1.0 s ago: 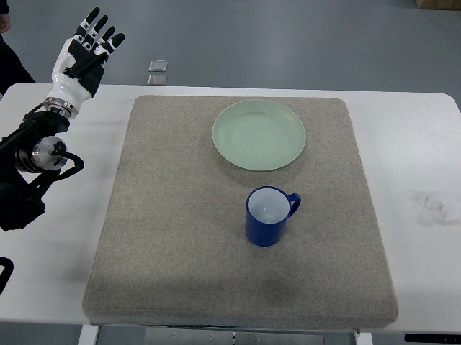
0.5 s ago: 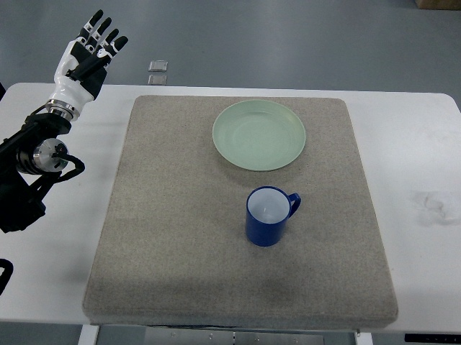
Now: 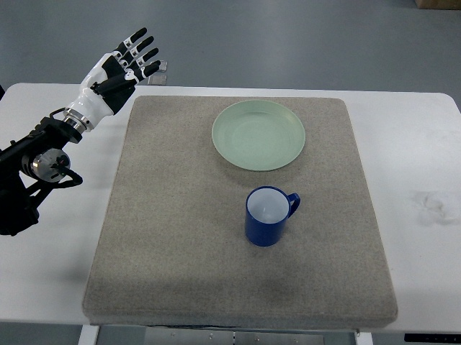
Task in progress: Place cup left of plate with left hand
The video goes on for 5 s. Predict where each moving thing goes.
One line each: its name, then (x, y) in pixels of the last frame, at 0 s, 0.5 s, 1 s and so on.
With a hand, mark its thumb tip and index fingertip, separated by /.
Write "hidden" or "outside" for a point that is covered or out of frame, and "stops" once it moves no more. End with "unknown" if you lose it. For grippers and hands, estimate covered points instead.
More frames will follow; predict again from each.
blue mug with white interior: (269, 216) (269, 216) (269, 216) (269, 216) (269, 216) (269, 216) (269, 216) (269, 216) (266, 220) (254, 191) (238, 150)
black and white robot hand: (158, 66)/(145, 29) (184, 124)/(193, 72) (206, 162)/(226, 107) (221, 192)/(248, 137) (236, 222)/(271, 167) (248, 232)/(283, 178) (252, 237)/(287, 183) (255, 240)/(290, 187) (259, 235)/(288, 198) (251, 203)/(272, 166) (238, 160)/(251, 122)

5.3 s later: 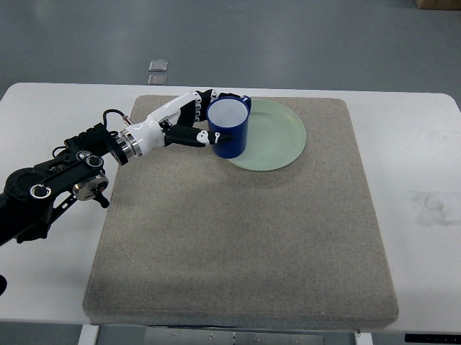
blue mug with white interior: (229, 127) (188, 110) (168, 111) (159, 110) stops
black and white robot hand: (231, 137)/(240, 97) (195, 116)/(195, 80) (176, 116)/(171, 82) (168, 113)/(161, 81) (169, 118)/(157, 81) (165, 106)/(143, 62) (154, 75)/(127, 37) (144, 50)/(118, 23) (136, 26)/(111, 11) (132, 21)/(106, 9) (129, 15)/(102, 7)

